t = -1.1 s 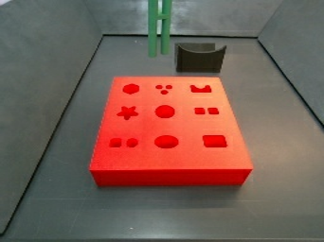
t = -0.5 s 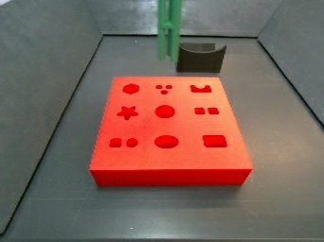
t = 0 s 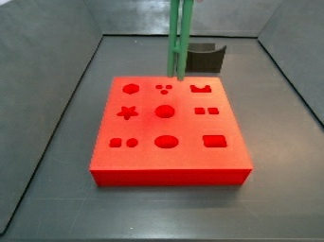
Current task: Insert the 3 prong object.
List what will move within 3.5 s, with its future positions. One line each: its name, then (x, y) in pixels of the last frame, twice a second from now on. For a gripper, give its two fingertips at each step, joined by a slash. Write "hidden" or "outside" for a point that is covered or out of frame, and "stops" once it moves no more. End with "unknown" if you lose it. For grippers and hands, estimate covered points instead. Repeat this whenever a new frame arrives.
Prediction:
green three-prong peg: (180, 32) (175, 38) (176, 39) (171, 44) (169, 47) (167, 49) (166, 50) (166, 57)
gripper: outside (189, 16)/(168, 10) (187, 18)/(171, 11) (181, 25)/(167, 17) (179, 23)/(165, 16) (177, 28)/(163, 20) (175, 31)/(160, 24) (173, 33)/(158, 26)

